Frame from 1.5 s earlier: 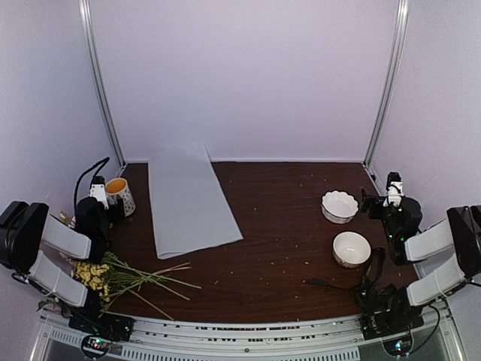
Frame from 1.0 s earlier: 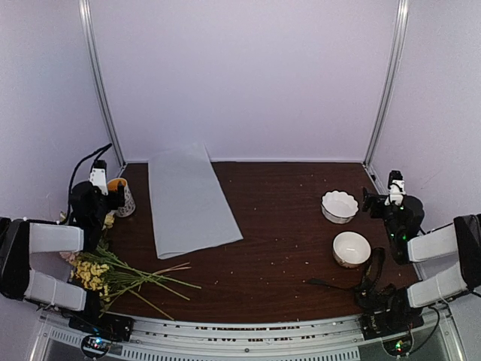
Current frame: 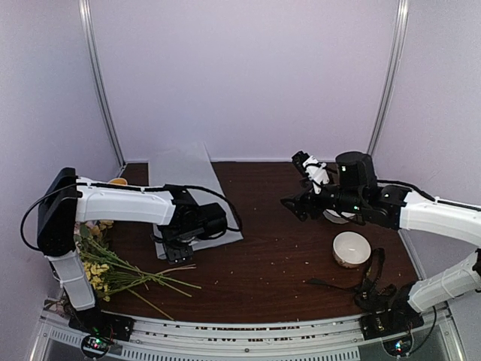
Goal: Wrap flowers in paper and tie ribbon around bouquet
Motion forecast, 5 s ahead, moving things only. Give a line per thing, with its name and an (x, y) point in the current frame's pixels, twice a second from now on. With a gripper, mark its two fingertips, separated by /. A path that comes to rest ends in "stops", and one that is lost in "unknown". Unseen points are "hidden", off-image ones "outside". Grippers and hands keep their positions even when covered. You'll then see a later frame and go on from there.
white wrapping paper: (189, 205) (189, 203) (189, 202) (191, 198) (197, 192) (196, 191) (199, 179) (216, 169) (243, 166) (227, 190) (232, 220)
left gripper: (173, 262)/(189, 261) (172, 260)/(185, 260) (172, 258)/(180, 258) (170, 244)/(175, 245) (167, 217)/(170, 217) (165, 209)/(169, 207) (162, 203)/(165, 201) (174, 189)/(176, 188) (199, 169)/(199, 172) (172, 204)/(172, 208) (169, 218)/(169, 222)
right gripper: (281, 200)/(302, 220) (282, 200)/(302, 220) (282, 200)/(303, 220) (277, 208)/(299, 227) (258, 230)/(281, 245) (220, 264)/(233, 265) (217, 258)/(224, 259) (245, 247)/(250, 249) (283, 247)/(288, 250) (242, 270)/(265, 276) (272, 204)/(284, 217)

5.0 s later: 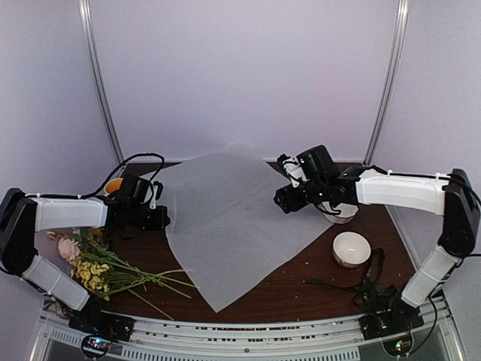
peach rose stem: (104, 259) (104, 259) (104, 259) (104, 259) (104, 260) (98, 252) (119, 181) (179, 181) (232, 185) (237, 186) (239, 187)
left gripper: (169, 219)/(169, 223) (163, 212)/(162, 218) (157, 204)/(155, 213) (150, 197)/(148, 208) (153, 197)/(149, 208) (145, 191)/(142, 203) (141, 163)/(132, 184) (144, 164)/(134, 186) (147, 166)/(136, 188) (144, 174)/(139, 190) (136, 175)/(134, 190)
right gripper: (274, 199)/(286, 213) (243, 226)/(257, 237) (212, 254)/(229, 261) (181, 281)/(201, 285) (179, 289)/(196, 295) (179, 275)/(186, 278) (180, 228)/(185, 231) (206, 221)/(210, 226) (223, 224)/(228, 231) (179, 273)/(194, 283) (168, 295)/(185, 302)

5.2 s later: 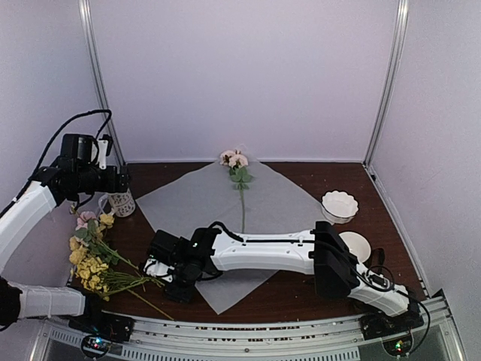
light pink rose stem: (113, 248) (113, 248) (123, 221) (133, 193) (180, 177) (211, 181) (200, 193) stops
dark mauve flower stem: (104, 290) (104, 290) (104, 292) (105, 293) (105, 294) (105, 294) (105, 294) (105, 294) (103, 294) (87, 273) (117, 246)
left gripper: (129, 171)/(127, 188) (124, 171)/(123, 188) (120, 169)/(117, 187) (115, 166)/(112, 186) (116, 165)/(112, 186) (120, 168)/(116, 188) stops
right gripper: (167, 296)/(185, 302) (170, 294)/(179, 299) (174, 268)/(181, 272) (179, 241)/(184, 245) (201, 224)/(205, 228) (198, 225)/(210, 232) (154, 268)/(179, 274) (168, 282)/(187, 285) (171, 284)/(183, 288) (164, 270)/(171, 274) (201, 248)/(206, 252)

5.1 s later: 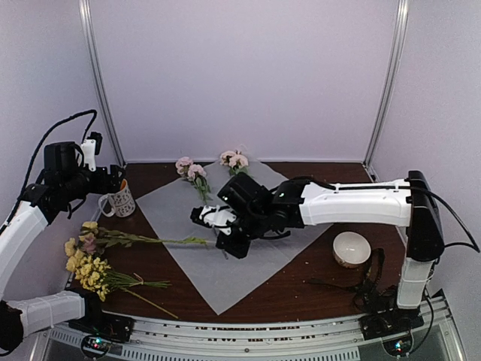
dark mauve flower stem: (132, 241) (201, 209) (208, 202) (214, 197) stops
bunch of small yellow flowers: (110, 279) (110, 279) (110, 279) (110, 279) (110, 279) (110, 279) (110, 279) (110, 279) (110, 273) (110, 262) (132, 244)
left gripper: (123, 168)/(119, 189) (123, 168)/(119, 189) (122, 170)/(119, 190) (121, 172)/(119, 191) (117, 201)/(123, 213) (109, 249)/(129, 250) (94, 275)/(120, 267) (93, 275)/(108, 270) (95, 267)/(102, 265) (93, 256)/(100, 254) (116, 232)/(118, 235)
right gripper: (216, 244)/(222, 247) (260, 236)/(265, 240) (255, 213)/(261, 223) (250, 189)/(256, 205) (256, 191)/(264, 211) (272, 213)/(280, 234) (280, 222)/(290, 244) (282, 222)/(291, 245) (270, 226)/(284, 248) (248, 234)/(270, 253) (206, 242)/(235, 257)

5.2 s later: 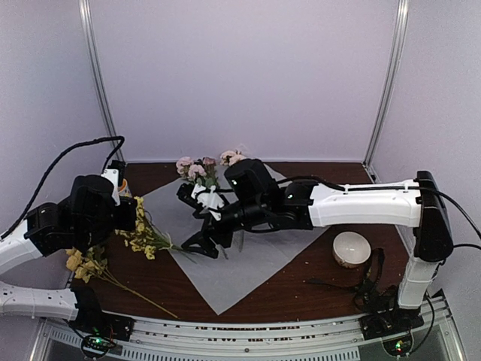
bunch of small yellow flowers: (149, 235) (167, 231) (183, 238) (188, 269) (190, 266) (200, 232) (229, 201) (239, 191) stops
pale yellow rose stem: (100, 271) (100, 271) (100, 271) (100, 271) (100, 270) (99, 269) (99, 268) (100, 267) (102, 266) (105, 265) (128, 245)
left gripper: (135, 218)/(134, 224) (158, 205)/(152, 227) (180, 211)/(173, 235) (180, 266)/(192, 256) (181, 272)/(187, 269) (185, 232)/(190, 231) (201, 173)/(205, 185) (177, 173)/(181, 186) (147, 217)/(152, 224) (117, 261)/(122, 262) (127, 253)/(131, 253)
right gripper: (182, 246)/(213, 258) (185, 245)/(208, 254) (214, 234)/(231, 242) (223, 235)/(242, 243) (230, 240)/(249, 249) (236, 236)/(255, 246) (256, 217)/(274, 232) (262, 216)/(280, 231) (263, 223)/(281, 238) (264, 231)/(282, 244) (267, 227)/(285, 241)

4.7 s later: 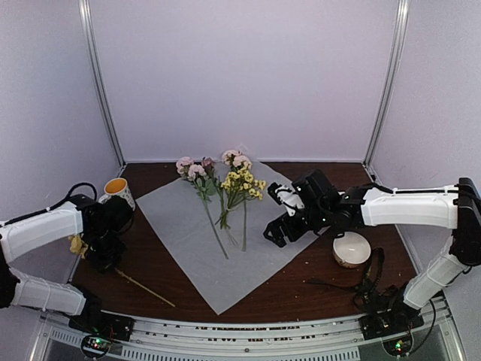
pale yellow rose stem: (103, 258) (150, 233) (197, 208) (239, 188) (238, 190) (238, 190) (230, 180) (228, 182) stops
left gripper: (103, 269)/(108, 268) (148, 239)/(152, 240) (194, 209)/(195, 213) (232, 181)/(232, 192) (197, 195)/(197, 212) (200, 191)/(197, 206) (207, 195)/(204, 205) (208, 195)/(204, 205) (197, 228)/(200, 234) (183, 278)/(195, 279) (182, 300)/(195, 301)
right gripper: (264, 234)/(282, 247) (270, 221)/(287, 236) (277, 209)/(293, 225) (283, 199)/(298, 216) (260, 209)/(272, 221) (236, 214)/(248, 221) (224, 205)/(232, 211) (229, 195)/(236, 203) (239, 219)/(249, 228) (250, 258)/(264, 266) (252, 278)/(267, 285)

